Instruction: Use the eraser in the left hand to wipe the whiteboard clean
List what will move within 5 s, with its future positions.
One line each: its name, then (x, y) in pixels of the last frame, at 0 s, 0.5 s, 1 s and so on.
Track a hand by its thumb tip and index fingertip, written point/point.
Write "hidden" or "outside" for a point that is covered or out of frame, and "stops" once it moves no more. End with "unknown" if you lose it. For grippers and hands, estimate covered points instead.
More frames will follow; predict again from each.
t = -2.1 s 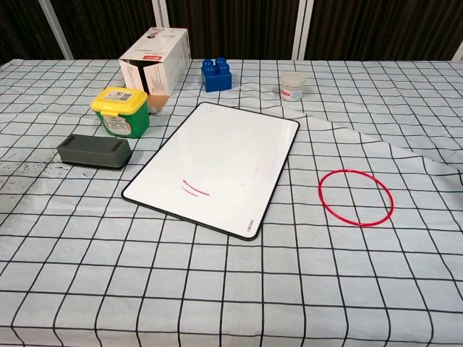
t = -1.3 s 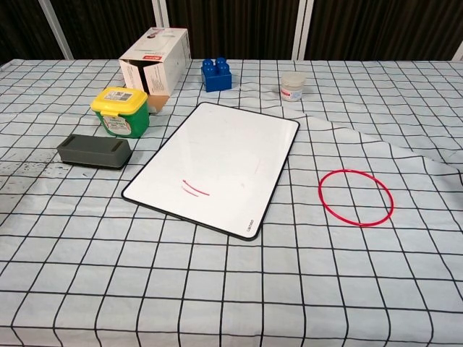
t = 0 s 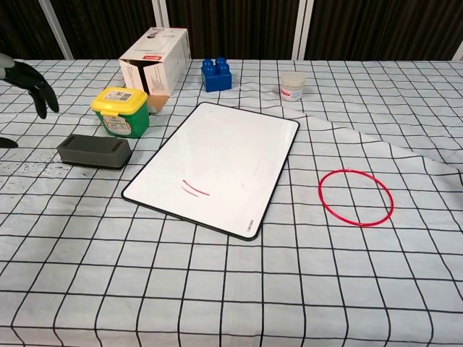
dark grey whiteboard eraser: (94, 151) (94, 151) (94, 151) (94, 151) (95, 151) (95, 151) (99, 143) (115, 124) (163, 138) (193, 162) (200, 168)
left robot hand: (16, 145)/(56, 111) (51, 146)/(82, 117) (69, 151)/(99, 123) (76, 156)/(105, 129) (76, 157)/(103, 133) (74, 160)/(99, 137) (77, 151)/(102, 129) (92, 133)/(118, 108) (141, 145)/(167, 122) (171, 167)/(197, 146) (178, 174)/(204, 153)

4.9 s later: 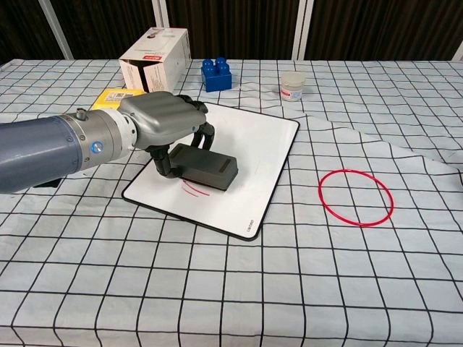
dark grey whiteboard eraser: (202, 166) (193, 176) (192, 176) (201, 168) (209, 167) (205, 181) (194, 177) (182, 140) (92, 127) (54, 136) (68, 147)
left robot hand: (180, 172)/(205, 151) (171, 181)/(198, 160) (169, 181)/(196, 161) (179, 173)/(204, 153) (186, 172)/(212, 152) (181, 184)/(210, 165) (169, 181)/(201, 160) (157, 148)/(188, 122) (67, 139)/(97, 110) (33, 149)/(60, 120) (48, 159)/(73, 132)

